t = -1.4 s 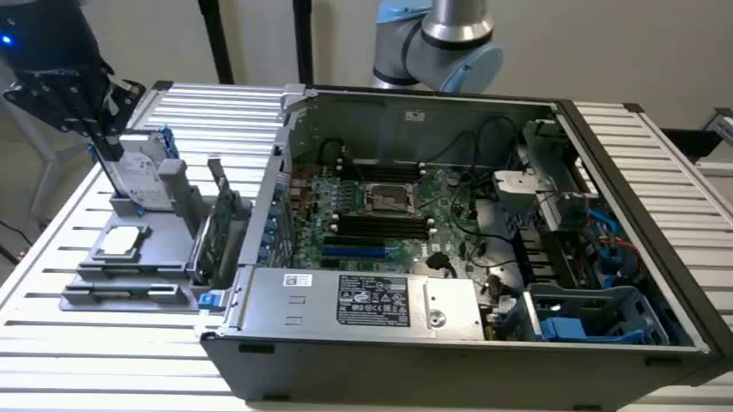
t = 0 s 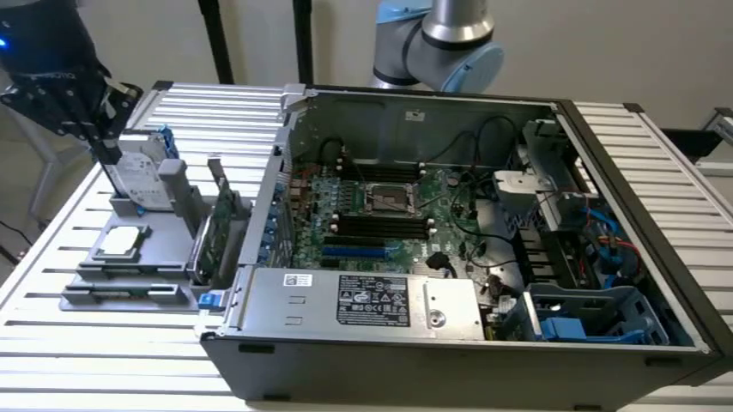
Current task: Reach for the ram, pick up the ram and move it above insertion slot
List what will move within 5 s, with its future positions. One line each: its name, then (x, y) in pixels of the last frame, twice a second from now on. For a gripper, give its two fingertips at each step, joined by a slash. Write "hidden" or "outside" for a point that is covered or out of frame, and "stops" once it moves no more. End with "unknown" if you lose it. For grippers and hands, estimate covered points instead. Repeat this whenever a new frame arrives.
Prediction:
gripper: (117, 157)/(116, 157) (108, 170)/(108, 170) (98, 183)/(98, 183) (88, 194)/(88, 194) (86, 198)/(85, 198) (85, 198)/(85, 198) (85, 198)/(85, 198) (85, 198)/(85, 198) (82, 195)/(82, 195) stops

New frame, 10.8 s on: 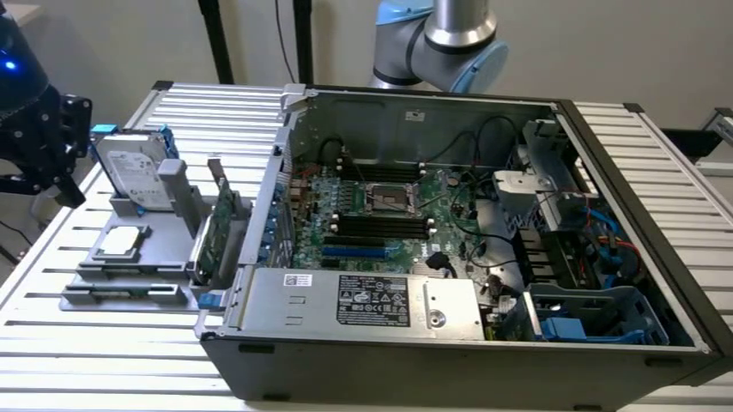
gripper: (77, 203)/(76, 203) (76, 203)/(76, 204) (76, 204)/(76, 204) (76, 204)/(76, 204) (75, 204)/(75, 205) (79, 198)/(70, 213) (84, 194)/(67, 222) (87, 198)/(68, 231) (89, 204)/(71, 237) (89, 210)/(71, 243) (90, 217)/(72, 249)

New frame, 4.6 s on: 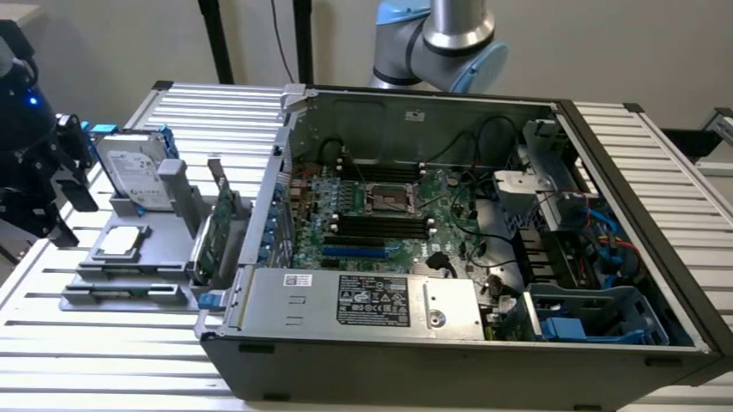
gripper: (89, 212)/(72, 245) (90, 218)/(73, 251) (93, 224)/(77, 257) (97, 229)/(81, 262) (100, 234)/(86, 267) (105, 239)/(90, 271) (109, 244)/(96, 276) (114, 248)/(101, 281) (118, 253)/(106, 285) (121, 258)/(109, 289) (124, 262)/(112, 294)

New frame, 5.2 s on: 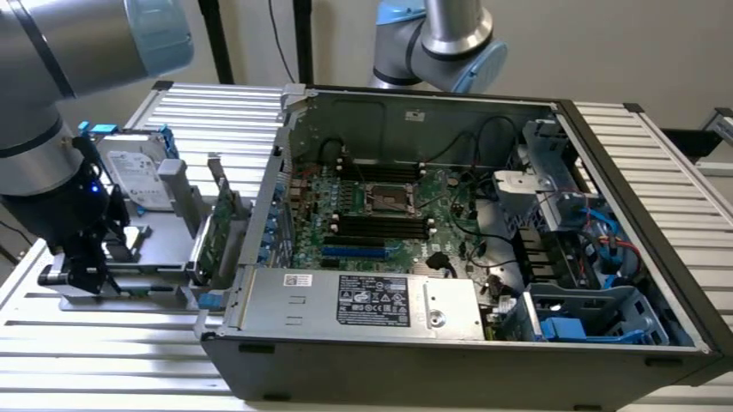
green RAM stick: (121, 291) (121, 291) (121, 291) (121, 291) (121, 291) (121, 291) (121, 291) (121, 290) (119, 287) (114, 280) (108, 270)
gripper: (125, 264)/(113, 296) (127, 269)/(115, 301) (130, 274)/(118, 305) (132, 276)/(121, 307) (134, 277)/(122, 308) (134, 281)/(125, 306) (132, 290)/(129, 298) (132, 292)/(131, 295) (130, 290)/(129, 293) (126, 284)/(125, 286) (118, 274)/(118, 276)

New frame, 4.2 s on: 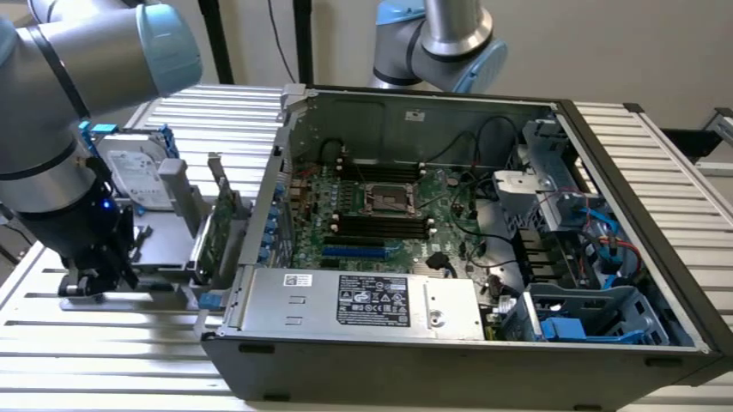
green RAM stick: (118, 286) (112, 276) (105, 266) (99, 257) (93, 245) (89, 230) (88, 215) (91, 198) (93, 182) (95, 166) (100, 152)
gripper: (129, 288)/(128, 291) (123, 280)/(122, 282) (116, 269)/(114, 272) (108, 258)/(107, 261) (102, 245)/(100, 248) (101, 229)/(100, 232) (101, 213)/(100, 216) (102, 196)/(100, 198) (105, 177)/(103, 180) (113, 160)/(111, 162) (127, 151)/(126, 153)

